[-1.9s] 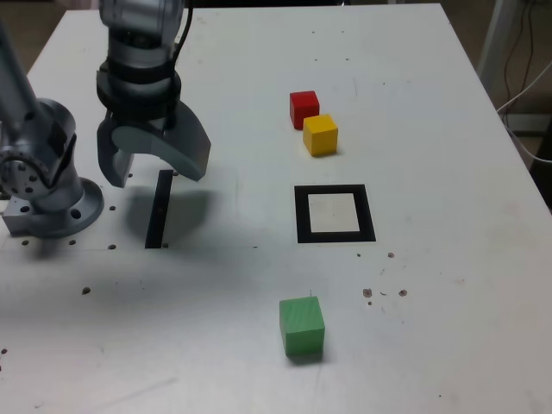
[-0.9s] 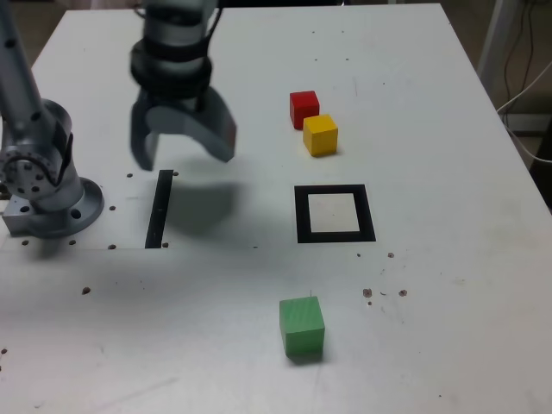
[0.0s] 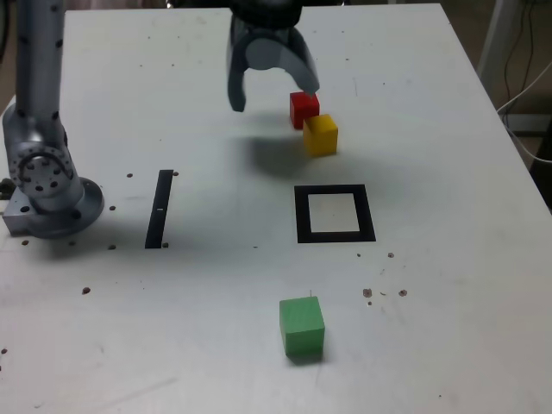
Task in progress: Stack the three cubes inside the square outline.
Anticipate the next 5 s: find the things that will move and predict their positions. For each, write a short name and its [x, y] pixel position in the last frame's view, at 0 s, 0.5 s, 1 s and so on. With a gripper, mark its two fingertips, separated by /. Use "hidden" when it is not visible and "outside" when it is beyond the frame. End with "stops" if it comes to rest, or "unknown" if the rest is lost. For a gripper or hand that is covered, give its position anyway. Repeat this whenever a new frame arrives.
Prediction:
red cube: [304, 110] [304, 110] [304, 110] [301, 110] [296, 107] [295, 95] [301, 123] [319, 170] [328, 193] [330, 200] [330, 200]
gripper: [307, 110]/[242, 101] [336, 109]/[278, 101] [311, 122]/[280, 117] [301, 120]/[283, 117] [299, 121]/[282, 117] [301, 104]/[282, 101] [309, 137]/[287, 132] [326, 182]/[304, 177] [337, 206]/[313, 200] [377, 222]/[307, 203] [360, 180]/[290, 166]

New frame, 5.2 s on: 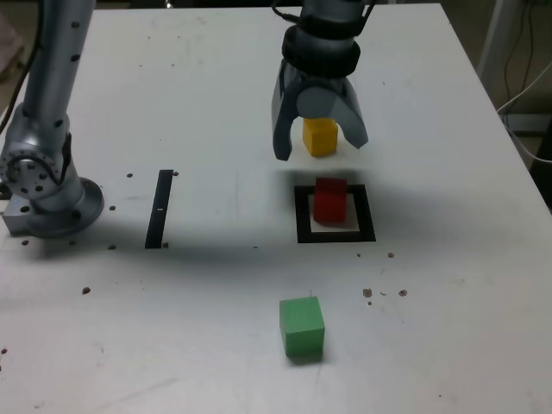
yellow cube: [320, 135] [320, 135] [320, 135] [317, 135] [312, 131] [310, 126] [319, 138] [331, 161] [332, 174] stops
gripper: [355, 162]/[286, 150] [347, 144]/[283, 134] [339, 152]/[296, 144] [313, 147]/[296, 144] [313, 147]/[296, 144] [311, 132]/[292, 127] [325, 153]/[303, 148] [336, 179]/[314, 173] [348, 193]/[313, 183] [377, 205]/[305, 182] [368, 174]/[289, 154]

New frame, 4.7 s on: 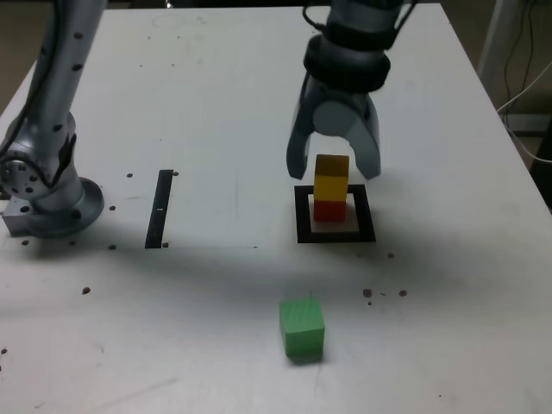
green cube: [302, 326] [302, 326] [302, 326] [302, 326] [300, 326] [295, 325] [290, 324] [279, 299] [275, 223] [291, 190] [311, 172]
gripper: [378, 189]/[304, 169] [353, 195]/[270, 172] [321, 265]/[228, 242] [323, 329]/[230, 305] [326, 357]/[254, 333] [292, 350]/[266, 341] [292, 350]/[266, 341] [287, 336]/[260, 327] [280, 249]/[251, 240] [315, 178]/[287, 171] [329, 162]/[303, 155]

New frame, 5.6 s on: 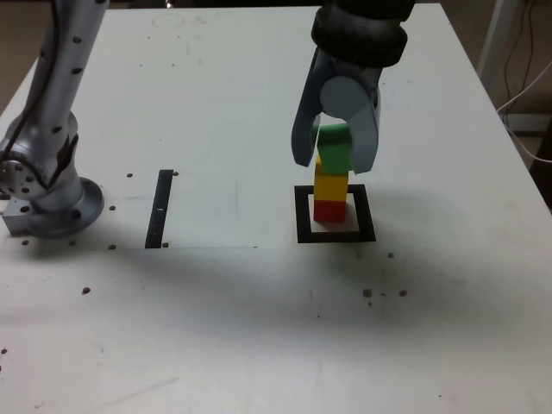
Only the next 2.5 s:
gripper: [389, 180]/[311, 156] [391, 179]/[310, 154] [368, 136]/[284, 116] [266, 120]/[183, 106] [214, 175]/[136, 162] [196, 206]/[120, 190]

